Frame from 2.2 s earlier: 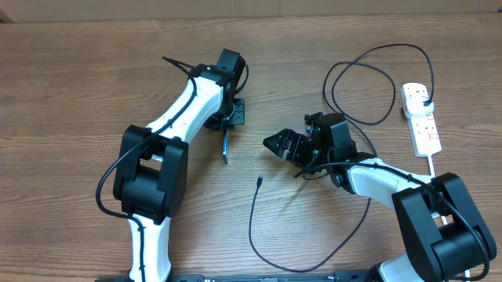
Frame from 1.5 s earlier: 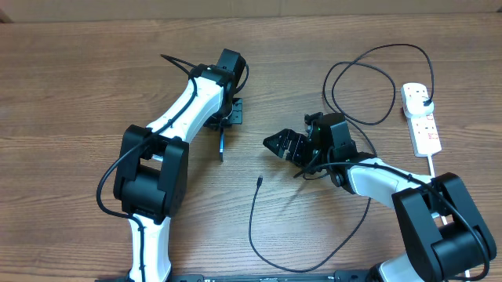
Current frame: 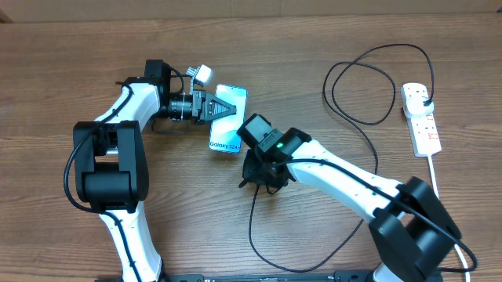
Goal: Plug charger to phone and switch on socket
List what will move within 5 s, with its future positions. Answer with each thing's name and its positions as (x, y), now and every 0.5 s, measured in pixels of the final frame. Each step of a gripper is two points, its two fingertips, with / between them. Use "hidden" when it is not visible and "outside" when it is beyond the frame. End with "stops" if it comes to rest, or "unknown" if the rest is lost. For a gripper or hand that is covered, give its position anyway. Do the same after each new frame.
black charger cable plug: (260, 181) hidden hidden hidden hidden hidden hidden (227, 156) (224, 165) (224, 161) (222, 158)
robot's right gripper: (250, 176)/(262, 178) (256, 184)/(266, 186) (254, 186)/(264, 189) (256, 189)/(262, 190) (254, 188)/(261, 190) (255, 188)/(260, 189) (254, 188)/(254, 188) (235, 169)/(236, 169) (222, 177)/(222, 177) (224, 169)/(224, 169) (222, 166)/(222, 166)

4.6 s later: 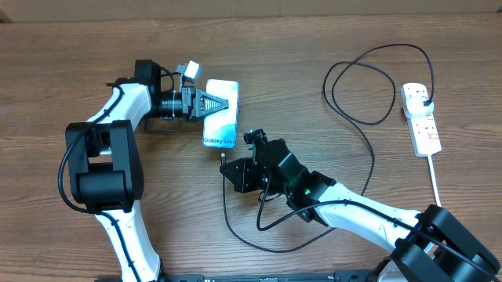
Galaxy smartphone: (221, 114) (225, 115) (227, 114) (226, 114) (226, 114) (226, 114) (231, 115) stops
robot's left gripper: (228, 103)/(228, 103) (233, 105)/(233, 105) (233, 104)/(233, 104) (233, 105)/(233, 104) (233, 104)/(233, 104) (233, 103)/(233, 103) (237, 105)/(238, 104) stops

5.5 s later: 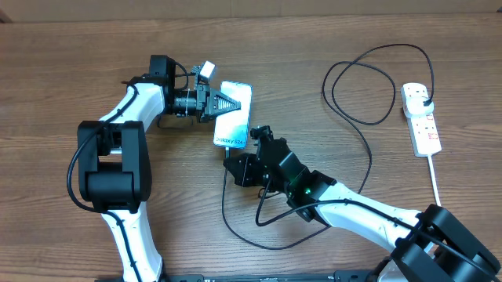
Galaxy smartphone: (233, 114) (232, 114) (230, 113) (228, 112) (228, 112) (229, 111) (230, 109) (230, 107) (231, 106) (238, 112) (245, 117)
black charger cable plug: (227, 152) (228, 151) (226, 150) (225, 149) (225, 149) (227, 147) (227, 146) (227, 144) (228, 144) (233, 150) (238, 156)
robot's right gripper: (228, 161)/(228, 161) (230, 160)/(230, 160) (227, 157)/(227, 157) (228, 157)/(228, 157) (227, 155)/(227, 155) (228, 154)/(228, 154) (228, 152)/(228, 152) (228, 149)/(228, 149) (229, 147)/(229, 147) (234, 140)/(261, 148) (235, 142)/(253, 143)

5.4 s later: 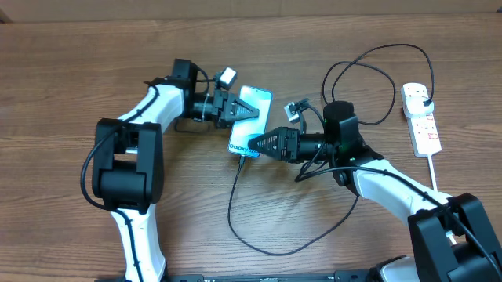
Galaxy smartphone: (250, 121) (252, 121) (255, 121) (257, 122) (265, 130) (286, 141) (283, 145) (272, 147) (260, 148) (250, 149) (250, 148)
black charger cable plug: (242, 161) (243, 160) (245, 159) (246, 160) (255, 167) (273, 175) (272, 178) (263, 180) (253, 182) (245, 184) (246, 182)
robot's left gripper: (259, 114)/(259, 112) (265, 116)/(265, 116) (263, 113)/(263, 113) (264, 116)/(264, 110) (260, 118)/(265, 109) (237, 118)/(254, 112) (232, 119)/(252, 109) stops
robot's right gripper: (250, 145)/(261, 147) (242, 149)/(255, 149) (249, 139)/(252, 140) (250, 139)/(250, 139) (263, 148)/(263, 148) (283, 160)/(283, 160) (281, 163)/(281, 163) (262, 163)/(262, 163) (249, 166)/(250, 167) (250, 165)/(254, 166) (248, 161)/(256, 163)

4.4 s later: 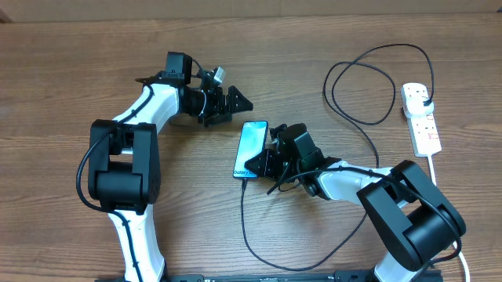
black charger cable plug: (245, 184) (246, 183) (247, 180) (248, 179) (249, 178) (251, 177) (256, 174) stops
robot's left gripper: (233, 116)/(252, 106) (232, 116)/(252, 106) (232, 116)/(252, 106) (232, 116)/(252, 106) (232, 116)/(252, 106) (232, 116)/(252, 106) (232, 116)/(252, 106) (232, 116)/(252, 106) (232, 116)/(252, 106) (225, 117)/(248, 107) (221, 114)/(245, 106)
robot's right gripper: (249, 165)/(252, 166) (249, 162)/(256, 164) (244, 157)/(257, 161) (238, 153)/(259, 158) (236, 151)/(260, 157) (238, 146)/(263, 152) (241, 142)/(267, 149) (246, 136)/(273, 143) (245, 136)/(272, 143) (248, 134)/(275, 141) (251, 131)/(279, 139)

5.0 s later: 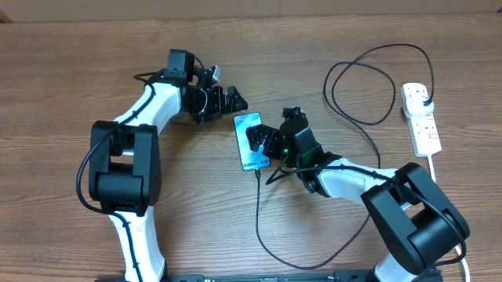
robot's left gripper: (221, 114)/(245, 106) (217, 111)/(240, 98) (199, 111)/(218, 89) (194, 110)/(215, 88) (185, 107)/(207, 86) stops
robot's right gripper: (251, 131)/(279, 139) (251, 131)/(279, 139) (251, 130)/(277, 138) (250, 138)/(275, 146) (248, 140)/(273, 146) (256, 142)/(282, 150) (270, 137)/(295, 151) (295, 110)/(332, 123) (336, 78)/(371, 98) (385, 98)/(412, 126) (400, 105)/(423, 134)

